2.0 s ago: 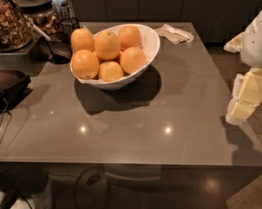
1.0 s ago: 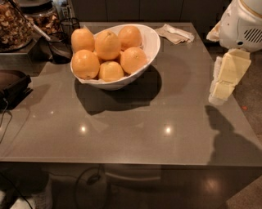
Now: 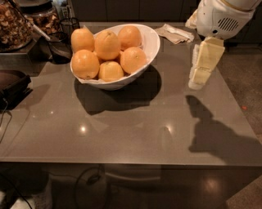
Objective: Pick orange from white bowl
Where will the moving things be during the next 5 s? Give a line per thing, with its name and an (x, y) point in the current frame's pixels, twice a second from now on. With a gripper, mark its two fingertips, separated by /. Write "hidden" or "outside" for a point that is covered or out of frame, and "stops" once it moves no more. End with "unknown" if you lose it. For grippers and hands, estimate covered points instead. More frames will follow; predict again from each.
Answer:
robot gripper: (195, 87)/(187, 25) (179, 72)/(168, 14) (164, 61)/(150, 6) (159, 58)/(145, 3) (147, 51)/(138, 1) (138, 47)/(132, 2) (133, 47)/(129, 2) (128, 46)/(123, 10) (122, 45)/(117, 18) (117, 46)/(112, 24) (116, 49)/(110, 28)

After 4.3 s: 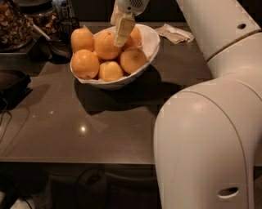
orange: (107, 45) (107, 45) (107, 45) (107, 45) (107, 45) (107, 45) (107, 45) (108, 45) (109, 44) (109, 43) (109, 40)
robot gripper: (118, 45)/(113, 23) (116, 48)/(110, 27) (115, 51)/(108, 30) (113, 54)/(105, 33) (109, 56)/(102, 35) (107, 59)/(100, 36) (108, 62)/(102, 38) (110, 60)/(104, 37) (111, 59)/(105, 36) (112, 58)/(106, 34) (111, 55)/(104, 30)

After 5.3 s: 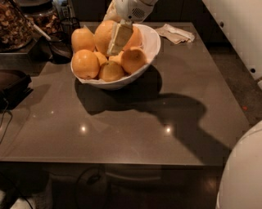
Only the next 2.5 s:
orange: (109, 38) (110, 42) (110, 45) (110, 49) (107, 55) (105, 59)
robot gripper: (111, 54)/(103, 28) (110, 58)/(105, 31) (109, 62)/(106, 34) (106, 67)/(107, 38) (102, 73)/(104, 43) (98, 78)/(102, 46)

